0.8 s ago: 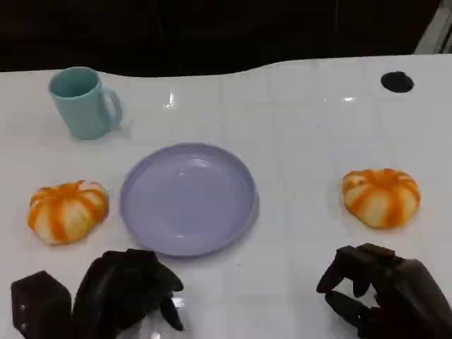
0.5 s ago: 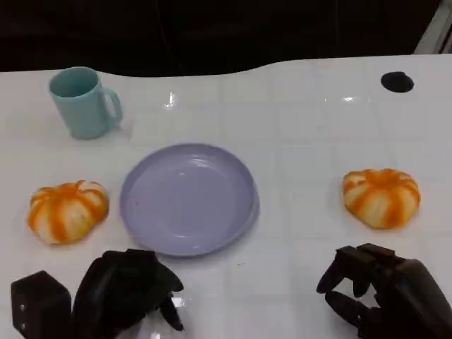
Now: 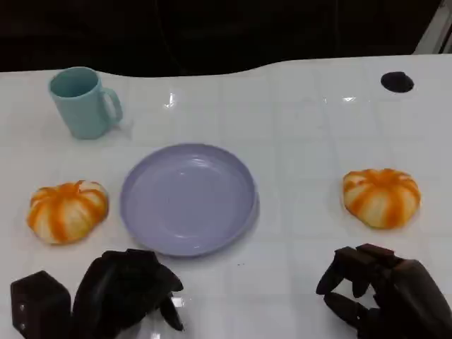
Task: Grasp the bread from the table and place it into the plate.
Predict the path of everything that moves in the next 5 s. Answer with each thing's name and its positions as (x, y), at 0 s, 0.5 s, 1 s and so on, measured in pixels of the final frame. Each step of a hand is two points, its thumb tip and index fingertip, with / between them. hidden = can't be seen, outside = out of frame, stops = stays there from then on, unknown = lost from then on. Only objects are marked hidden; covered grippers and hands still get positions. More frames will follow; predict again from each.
orange-striped bread roll: (381, 198) (381, 198) (381, 198) (381, 198) (381, 198) (381, 198) (380, 193) (378, 195) (373, 186) (327, 179) (272, 174)
left robot hand: (182, 329)/(182, 288) (182, 329)/(182, 288) (182, 328)/(182, 287) (183, 328)/(183, 287) (183, 328)/(183, 288) (183, 330)/(184, 289) (181, 334)/(183, 293) (182, 335)/(183, 294) (183, 335)/(184, 294) (185, 336)/(187, 295) (188, 337)/(190, 297)
right robot hand: (325, 297)/(318, 292) (330, 283)/(320, 278) (341, 259)/(328, 235) (361, 247)/(347, 191) (369, 241)/(356, 173) (368, 231)/(354, 162) (368, 227)/(357, 169) (363, 221)/(353, 183) (357, 215)/(349, 181) (314, 210)/(306, 177) (263, 206)/(251, 173)

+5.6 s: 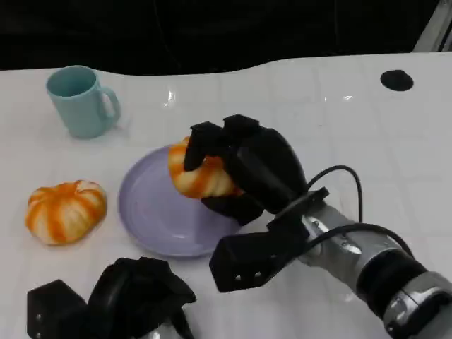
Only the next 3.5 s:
orange-striped bread roll: (206, 167) (205, 183) (205, 199) (205, 205) stops
right robot hand: (202, 201)/(186, 169) (200, 210)/(181, 163) (198, 219)/(175, 156) (217, 229)/(190, 157) (257, 250)/(235, 191) (301, 273)/(293, 250) (327, 295)/(324, 288) (334, 316)/(325, 295)

